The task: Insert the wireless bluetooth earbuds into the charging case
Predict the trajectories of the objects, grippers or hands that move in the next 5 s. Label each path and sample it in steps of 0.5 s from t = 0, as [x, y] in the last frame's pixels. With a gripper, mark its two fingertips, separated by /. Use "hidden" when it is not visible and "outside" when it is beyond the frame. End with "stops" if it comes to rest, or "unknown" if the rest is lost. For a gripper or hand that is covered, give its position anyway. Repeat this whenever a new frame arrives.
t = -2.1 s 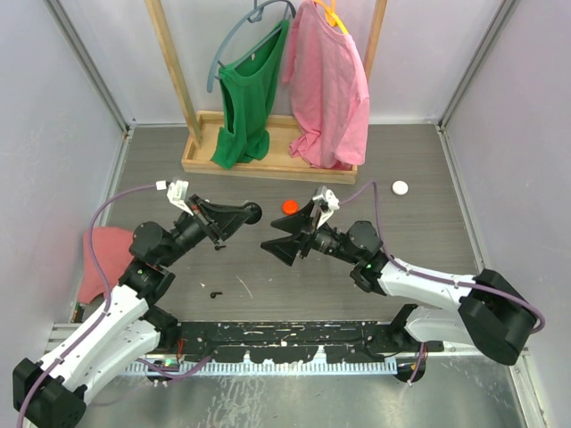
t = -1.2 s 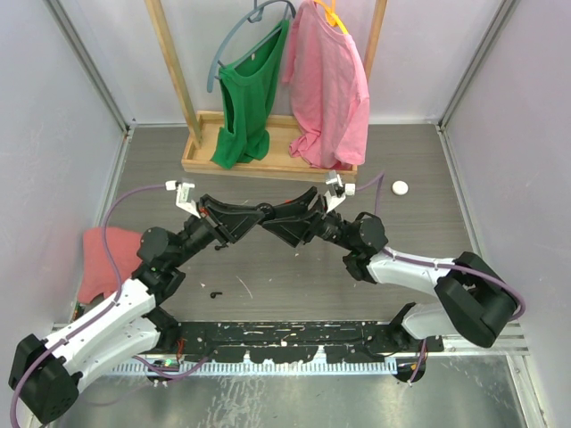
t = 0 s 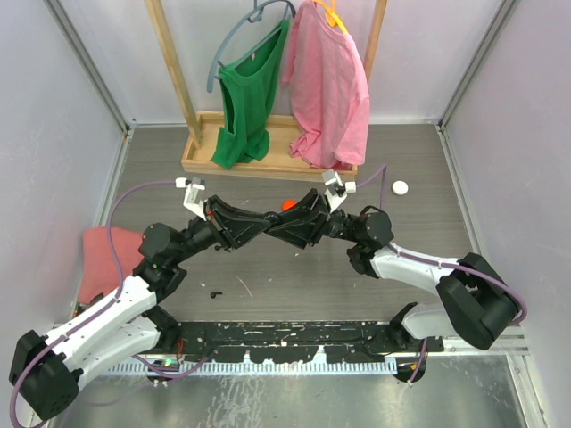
black charging case: [271, 220] [273, 226] [276, 236] [279, 246] [279, 247] [280, 246] [280, 244] [280, 243] [280, 242] stops
robot's left gripper: [268, 218]/[269, 221] [266, 220]/[269, 229] [253, 219]/[267, 243] [258, 226]/[271, 252] [268, 234]/[278, 259] [268, 229]/[277, 250] [268, 228]/[277, 245] [266, 224]/[277, 239] [261, 213]/[276, 229] [248, 216]/[267, 227] [215, 249]/[240, 244]
robot's right gripper: [268, 231]/[267, 220] [268, 234]/[267, 226] [275, 242]/[275, 233] [278, 253]/[279, 244] [278, 253]/[278, 245] [278, 253]/[278, 245] [278, 251]/[279, 243] [278, 249]/[279, 241] [278, 253]/[278, 245] [278, 249]/[280, 241] [279, 247]/[281, 240]

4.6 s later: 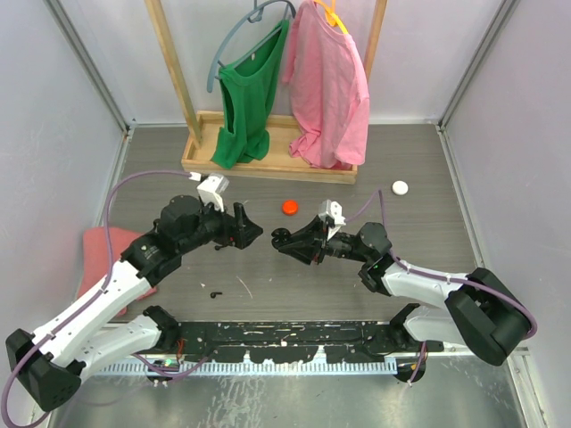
black earbud: [216, 294] [216, 294] [216, 294] [216, 294] [216, 294] [219, 291] [225, 287] [229, 285] stops
robot's left gripper: [239, 221]/[261, 228] [208, 262]/[234, 253] [202, 287]/[224, 271] [205, 295]/[219, 283] [210, 295]/[221, 284] [214, 293]/[221, 287] [228, 274]/[234, 272] [222, 273]/[235, 269] [223, 283]/[233, 280] [226, 283]/[235, 281] [229, 282]/[233, 281]

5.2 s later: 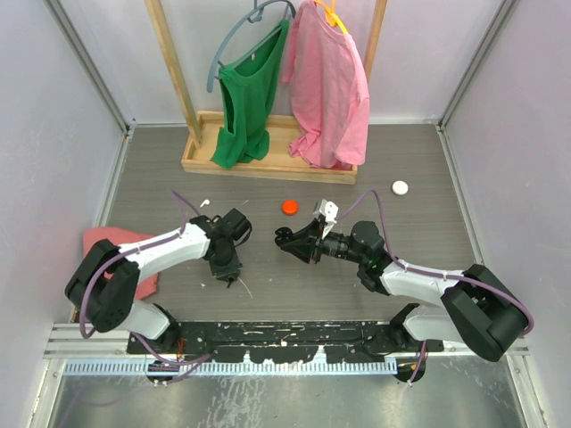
black charging case: [284, 237] [284, 236] [283, 232] [282, 227] [280, 221] [279, 218] [279, 218] [280, 218] [282, 217] [288, 222] [290, 226]
black earbud: [230, 283] [233, 259] [242, 239] [255, 229] [268, 220] [277, 214] [278, 214] hidden hidden hidden hidden
robot's left gripper: [229, 279]/[233, 278] [232, 255]/[235, 253] [240, 229]/[244, 227] [253, 218]/[256, 216] [265, 212]/[267, 209] [272, 212]/[274, 210] [273, 213]/[276, 211] [271, 217]/[278, 209] [264, 220]/[277, 207] [236, 230]/[264, 217] [214, 237]/[244, 226]
robot's right gripper: [281, 246]/[284, 239] [281, 245]/[284, 238] [281, 243]/[284, 236] [277, 234]/[280, 226] [274, 228]/[277, 221] [274, 226]/[277, 219] [274, 226]/[277, 218] [276, 226]/[279, 219] [277, 225]/[280, 217] [284, 230]/[287, 222] [287, 235]/[291, 228]

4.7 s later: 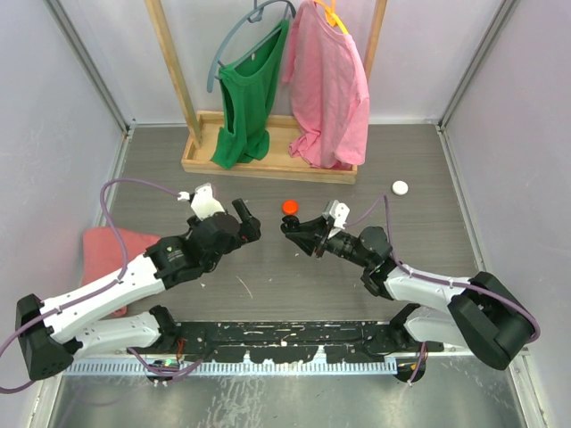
robot's left gripper: [227, 232]/[257, 221] [210, 238]/[240, 226] [218, 237]/[246, 226] [225, 240]/[253, 230] [221, 247]/[250, 238] [215, 245]/[245, 235] [209, 247]/[234, 240] [213, 246]/[226, 242] [213, 246]/[222, 244] [217, 246]/[221, 244] [219, 241]/[223, 240]

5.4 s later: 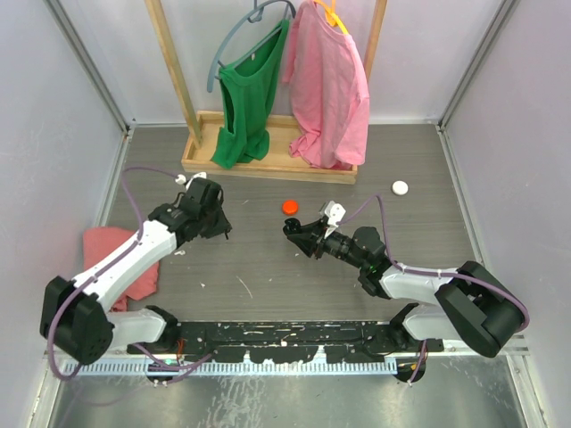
black earbud: [226, 235] [249, 229] [272, 224] hidden hidden hidden hidden hidden hidden hidden hidden
robot's left gripper: [225, 228]/[229, 227] [246, 224]/[250, 223] [270, 213]/[274, 213] [287, 211]/[291, 211] [289, 214]/[293, 214] [289, 218]/[293, 219] [289, 219]/[293, 220] [291, 221]/[294, 222] [291, 222]/[295, 223] [278, 219]/[297, 223] [261, 216]/[286, 222]

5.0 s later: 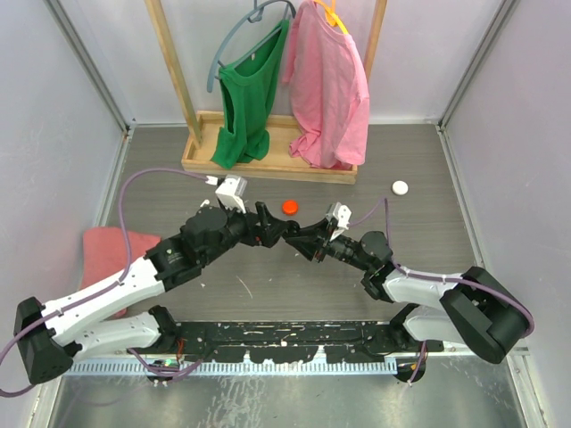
black charging case: [290, 230] [286, 232] [281, 235] [279, 237] [279, 239] [285, 235] [307, 219] [313, 208] stops
robot's left gripper: [261, 216]/[286, 222] [263, 220]/[283, 219] [280, 229]/[292, 225] [282, 225]/[291, 223] [278, 221]/[285, 222] [231, 218]/[255, 219] [187, 215]/[221, 218] [169, 218]/[206, 221] [160, 219]/[197, 220] stops
robot's right gripper: [287, 238]/[290, 232] [282, 241]/[284, 234] [278, 240]/[280, 233] [277, 243]/[278, 236] [276, 245]/[278, 238] [281, 242]/[283, 237] [303, 223]/[308, 222] [309, 210]/[314, 211] [302, 208]/[308, 211] [300, 206]/[313, 211] [316, 213]/[338, 218]

